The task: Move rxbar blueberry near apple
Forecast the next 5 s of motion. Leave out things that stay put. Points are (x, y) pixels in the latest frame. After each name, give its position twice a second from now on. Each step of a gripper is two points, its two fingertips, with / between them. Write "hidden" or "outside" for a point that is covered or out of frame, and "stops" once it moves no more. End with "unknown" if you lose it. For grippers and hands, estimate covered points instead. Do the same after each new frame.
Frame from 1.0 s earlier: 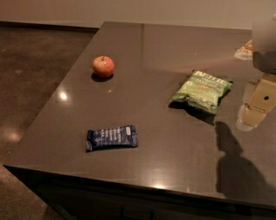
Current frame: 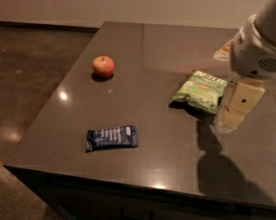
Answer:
blue rxbar blueberry bar: (112, 138) (112, 138) (112, 138) (112, 138) (112, 138) (112, 138) (112, 138) (112, 138) (112, 138) (111, 134) (116, 120)
robot gripper: (223, 130)/(216, 57) (192, 137)/(184, 64) (164, 144)/(156, 71) (145, 153)/(139, 81) (134, 158)/(129, 87) (130, 161)/(125, 92) (128, 162)/(123, 95) (126, 156)/(123, 110) (125, 152)/(123, 122) (125, 141)/(124, 127) (127, 127)/(127, 115)

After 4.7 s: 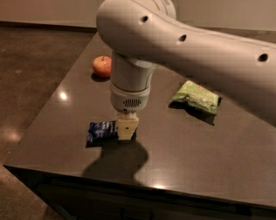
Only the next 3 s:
blue rxbar blueberry bar: (112, 131) (117, 115) (120, 105) (120, 97) (118, 86) (118, 83) (119, 83)
robot gripper: (125, 137)/(125, 125) (129, 122)/(129, 110) (129, 113)/(130, 101) (127, 105)/(129, 94) (124, 94)/(125, 84) (123, 90)/(125, 80) (124, 90)/(126, 80)

